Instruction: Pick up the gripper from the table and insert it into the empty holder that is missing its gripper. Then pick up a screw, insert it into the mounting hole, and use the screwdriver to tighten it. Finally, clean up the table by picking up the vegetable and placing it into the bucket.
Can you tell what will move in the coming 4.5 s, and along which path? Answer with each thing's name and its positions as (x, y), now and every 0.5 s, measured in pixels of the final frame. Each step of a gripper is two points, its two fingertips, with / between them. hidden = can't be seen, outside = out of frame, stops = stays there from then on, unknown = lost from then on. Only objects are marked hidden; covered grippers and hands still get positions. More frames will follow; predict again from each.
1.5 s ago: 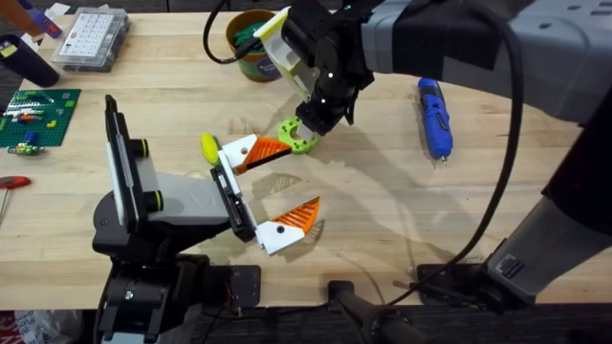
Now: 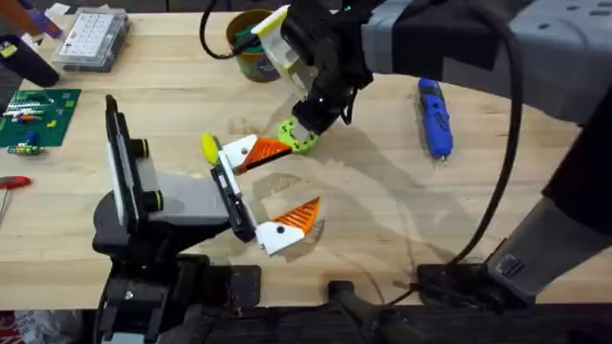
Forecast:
small dark screw: (299, 144) (299, 144) (299, 144) (299, 144) (299, 144) (299, 144) (300, 142) (301, 141) (311, 128) (335, 100)
right gripper: (295, 138)/(304, 142) (296, 138)/(304, 142) (296, 138)/(303, 142) (297, 139)/(302, 142) (297, 139)/(302, 142) (298, 139)/(301, 141) (298, 137)/(302, 139) (299, 136)/(303, 138) (309, 123)/(313, 126) (334, 95)/(338, 98)

